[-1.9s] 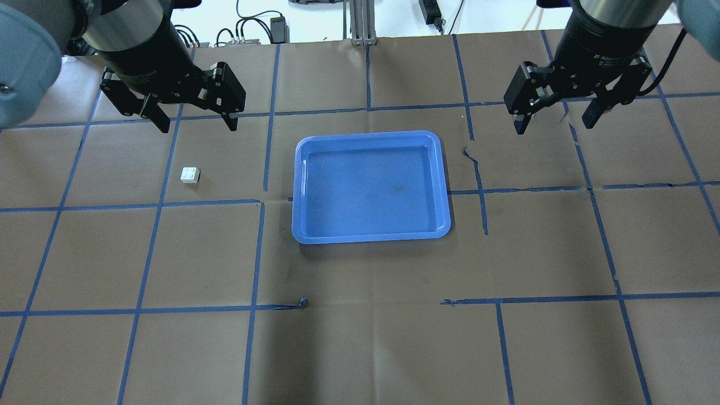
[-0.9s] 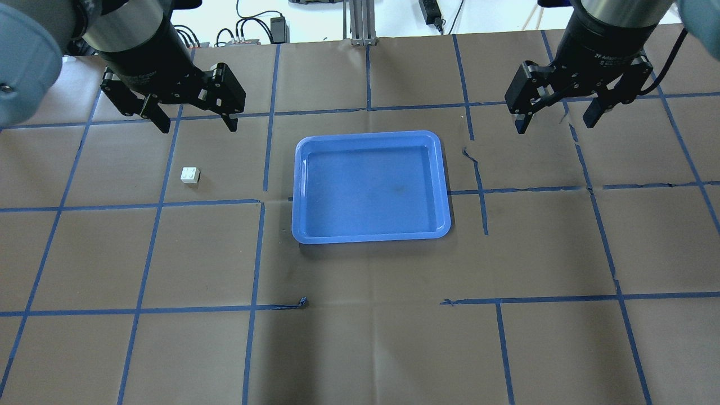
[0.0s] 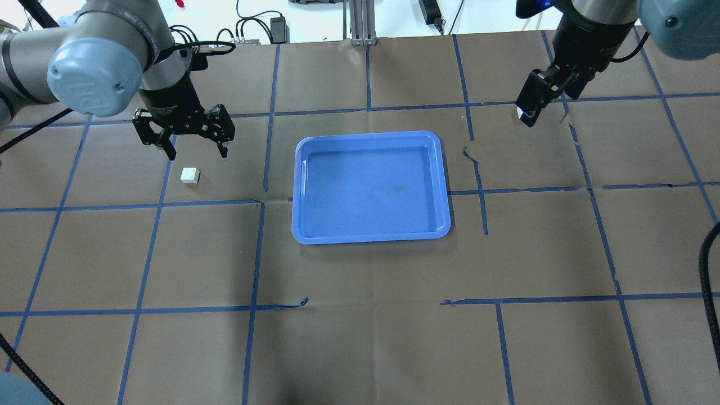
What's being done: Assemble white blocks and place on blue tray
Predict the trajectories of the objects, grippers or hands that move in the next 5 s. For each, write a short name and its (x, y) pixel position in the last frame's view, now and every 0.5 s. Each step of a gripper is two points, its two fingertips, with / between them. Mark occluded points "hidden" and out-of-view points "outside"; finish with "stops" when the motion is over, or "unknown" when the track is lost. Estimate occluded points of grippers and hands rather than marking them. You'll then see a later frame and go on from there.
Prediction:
small white block: (190, 175) (190, 175) (190, 175) (190, 175) (188, 171) (186, 166) (184, 163) hidden hidden (360, 198) (360, 201)
small white block: (525, 111) (525, 111) (525, 111) (525, 111) (525, 111) (525, 111) (525, 111) (525, 111) (527, 110) (532, 101) (539, 88)
robot's left gripper: (175, 156)/(222, 153) (154, 159)/(194, 163) (165, 163)/(201, 169) (173, 171)/(208, 177) (178, 177)/(207, 181) (179, 174)/(194, 176) (209, 158)/(222, 162) (302, 172)/(313, 181) (347, 185)/(352, 199) (355, 194)/(357, 207) (355, 196)/(357, 211)
robot's right gripper: (528, 122)/(569, 98) (582, 117)/(586, 78) (577, 116)/(564, 79) (566, 117)/(554, 83) (541, 119)/(532, 88) (531, 131)/(523, 102) (533, 132)/(525, 103) (533, 129)/(525, 102) (528, 122)/(525, 109) (534, 108)/(531, 96) (542, 93)/(539, 80)

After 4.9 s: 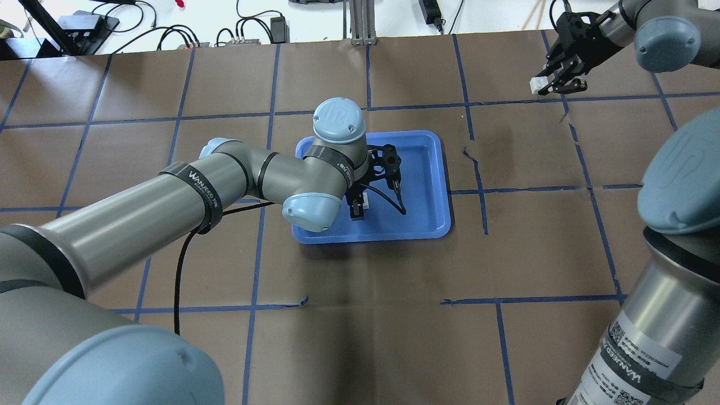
small white block: (539, 85) (539, 94) (512, 123) (451, 159) (409, 177) (398, 184) (387, 191) (379, 195) stops
robot's left gripper: (355, 197)/(357, 210) (352, 175)/(357, 211) (321, 148)/(329, 189) (289, 144)/(302, 187) (254, 148)/(292, 180) (210, 146)/(268, 152) (165, 140)/(228, 138) (154, 137)/(217, 132) (162, 139)/(223, 132) stops
robot's right gripper: (540, 94)/(538, 82) (544, 98)/(541, 85) (520, 134)/(517, 121) (451, 168)/(447, 154) (394, 186)/(392, 172) (383, 192)/(383, 178) (383, 200)/(383, 186) (380, 204)/(380, 190) stops

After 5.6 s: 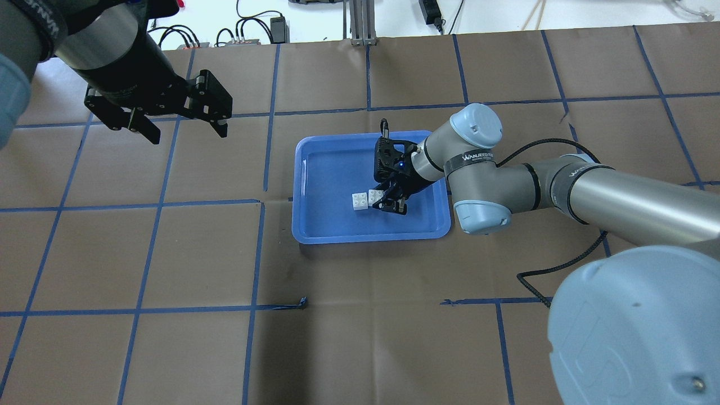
robot's right gripper: (376, 206)/(376, 193) (376, 207)/(376, 193) (374, 208)/(374, 194) (372, 209)/(372, 196) (372, 210)/(372, 196) (371, 209)/(372, 196) (372, 213)/(373, 189) (372, 215)/(376, 181) (373, 211)/(379, 177) (398, 185)/(414, 155) (448, 159)/(487, 141)

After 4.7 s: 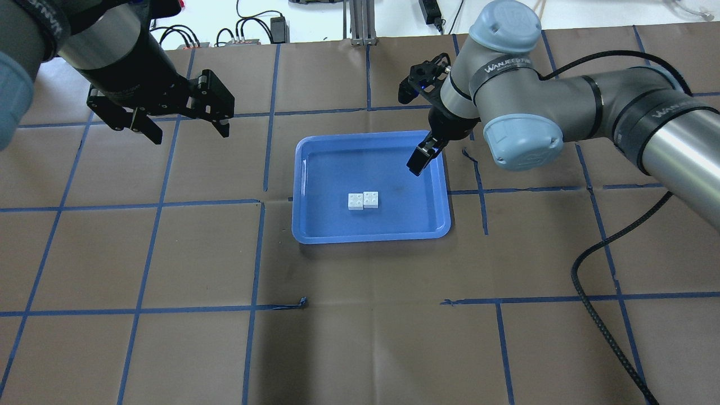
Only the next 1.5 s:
robot's right gripper: (414, 173)/(440, 146) (466, 154)/(513, 143) (507, 139)/(567, 136) (513, 138)/(575, 136)

